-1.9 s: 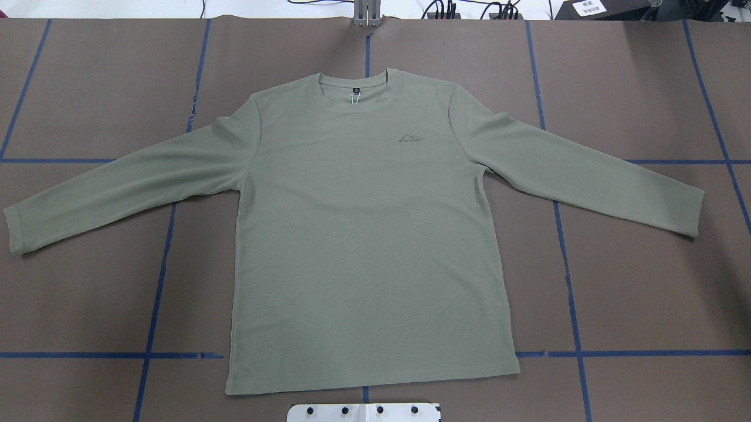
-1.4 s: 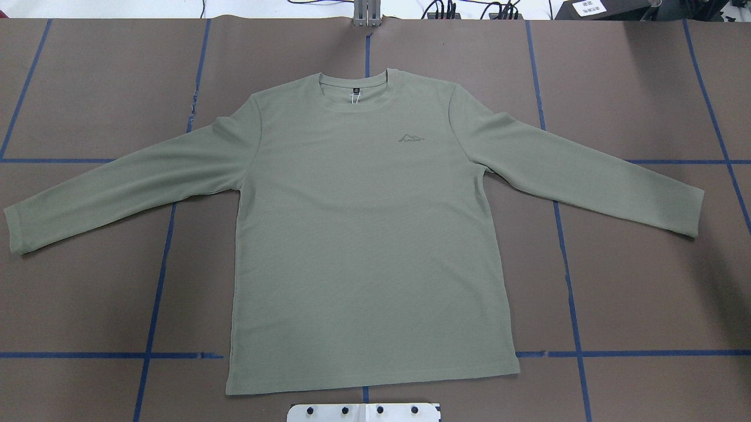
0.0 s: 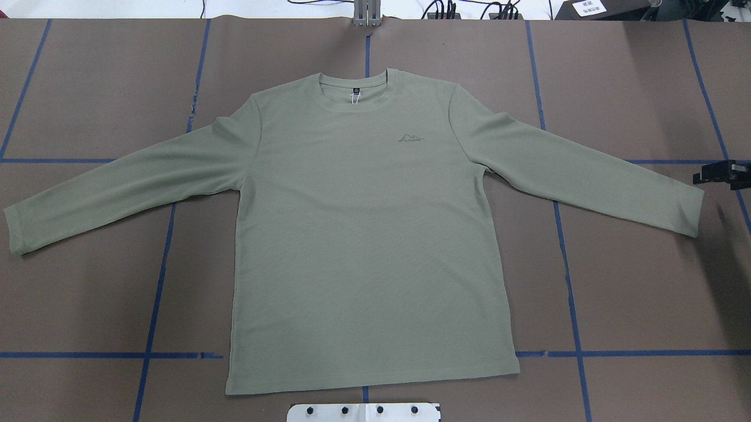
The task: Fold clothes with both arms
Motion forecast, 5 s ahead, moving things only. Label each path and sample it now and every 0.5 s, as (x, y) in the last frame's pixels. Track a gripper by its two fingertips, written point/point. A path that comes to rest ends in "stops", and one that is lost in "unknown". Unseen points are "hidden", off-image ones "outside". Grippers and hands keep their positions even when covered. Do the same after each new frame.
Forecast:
green long-sleeved shirt: (364, 223) (364, 223) (364, 223) (364, 223) (364, 223) (364, 222) (358, 223) (348, 225) (344, 226) stops
robot's right gripper: (693, 181)/(728, 186) (681, 186)/(714, 190) (680, 190)/(710, 193) (681, 189)/(695, 191) (682, 187)/(684, 187) (677, 175)/(678, 176) (649, 139)/(651, 140) (536, 122)/(539, 122) (434, 83)/(436, 83) (371, 69)/(374, 70) (315, 68)/(317, 68)

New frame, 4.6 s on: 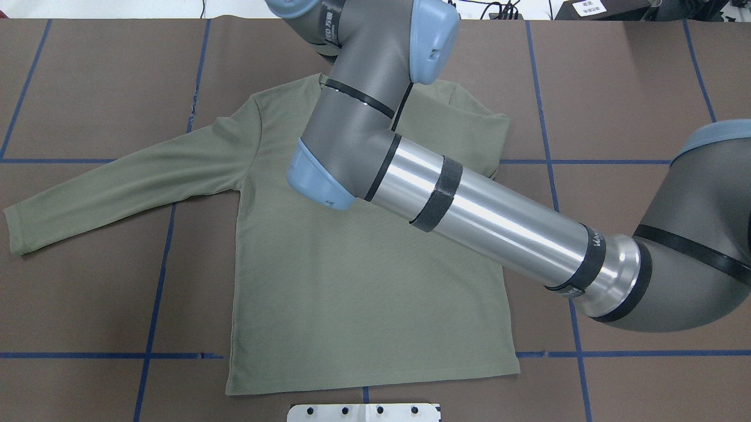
robot's left gripper: outside outside outside outside outside outside outside outside outside/(14, 221) outside/(28, 237) (9, 241)/(37, 245)
robot's right gripper: (356, 68)/(359, 68) (304, 80)/(306, 81) (284, 125)/(286, 125) (265, 108)/(280, 111) (258, 80)/(305, 90) (350, 71)/(396, 75) (479, 67)/(525, 64) (557, 82)/(601, 76) (568, 87)/(610, 81) stops

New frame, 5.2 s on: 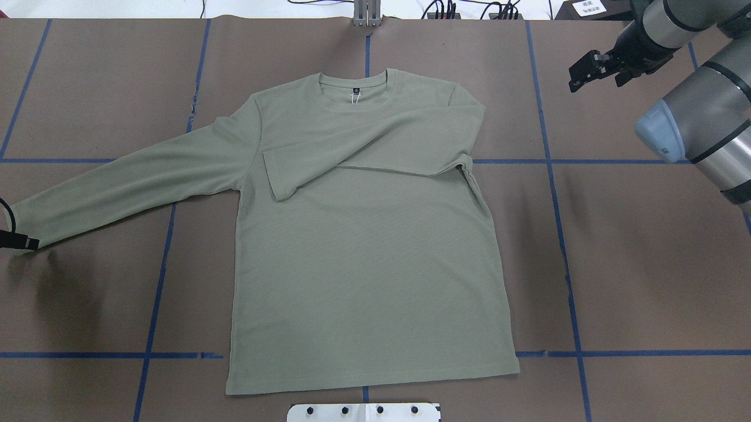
green long-sleeved shirt: (338, 229) (338, 229) (338, 229) (339, 229) (346, 229) (354, 229) (363, 231) (368, 235) stops
robot's left gripper: (11, 242)/(37, 245) (14, 245)/(33, 247) (18, 245)/(28, 246) (36, 234)/(36, 234) (83, 184)/(83, 184) (167, 107)/(168, 107) (277, 66)/(278, 66) (380, 88)/(381, 88) (424, 133)/(425, 133) (452, 159)/(452, 159) (439, 166)/(463, 165)
robot's right gripper: (571, 89)/(614, 84) (571, 89)/(614, 84) (571, 89)/(613, 84) (570, 88)/(613, 83) (570, 87)/(612, 83) (570, 87)/(613, 83) (591, 81)/(635, 78) (626, 81)/(669, 77) stops

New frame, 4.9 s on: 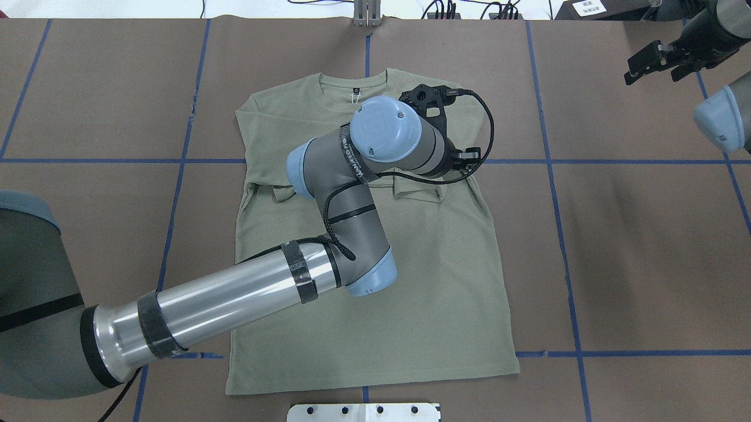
robot's left gripper: (447, 168)/(464, 167) (392, 140)/(437, 141) (296, 116)/(337, 124) (233, 93)/(271, 105) (223, 89)/(259, 103) stops
robot's right gripper: (626, 82)/(670, 78) (592, 79)/(635, 78) (506, 95)/(549, 100) (429, 138)/(475, 137) (391, 167)/(431, 161) (387, 175)/(417, 167) (386, 183)/(410, 177) (394, 183)/(402, 181) (405, 166)/(406, 166) (453, 136)/(454, 136) (474, 128)/(474, 127)

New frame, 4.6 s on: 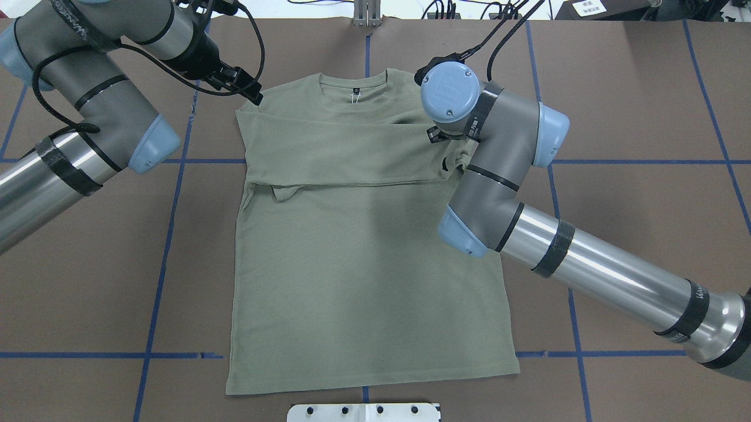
robot's left gripper: (225, 87)/(260, 101) (226, 86)/(261, 101) (221, 89)/(257, 103) (190, 123)/(228, 133) (190, 208)/(232, 214) (215, 307)/(256, 304) (220, 369)/(262, 362) (218, 376)/(259, 370) (223, 387)/(260, 382) stops
robot's right gripper: (461, 132)/(462, 132) (471, 127)/(473, 126) (446, 124)/(472, 117) (455, 157)/(498, 157) (482, 229)/(527, 234) (501, 288)/(544, 298) (498, 309)/(540, 320) stops

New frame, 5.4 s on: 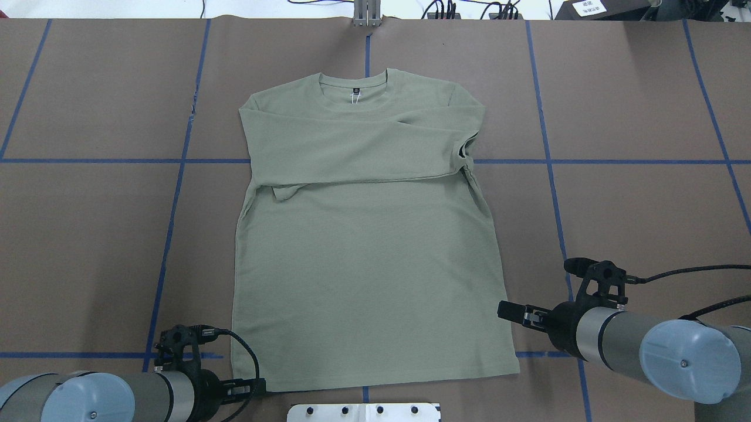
green long-sleeved shirt: (368, 236) (368, 236) (368, 236) (368, 236) (368, 236) (368, 236) (368, 235) (368, 234) (372, 232) (379, 242) (381, 247)
robot's left gripper: (234, 389)/(266, 385) (254, 382)/(255, 382) (259, 375)/(260, 375) (265, 375)/(267, 375) (270, 375)/(271, 375) (269, 374)/(271, 374) (269, 373)/(271, 373) (270, 373)/(271, 372) (265, 373)/(266, 373) (232, 372)/(234, 372) (269, 287)/(271, 287)
robot's right gripper: (499, 308)/(542, 319) (499, 308)/(542, 320) (503, 327)/(544, 352) (501, 351)/(540, 378) (495, 357)/(528, 379) (494, 361)/(524, 380) (496, 363)/(521, 379) (497, 364)/(499, 366) (522, 351)/(523, 351) (562, 356)/(562, 357) (537, 289)/(537, 289)

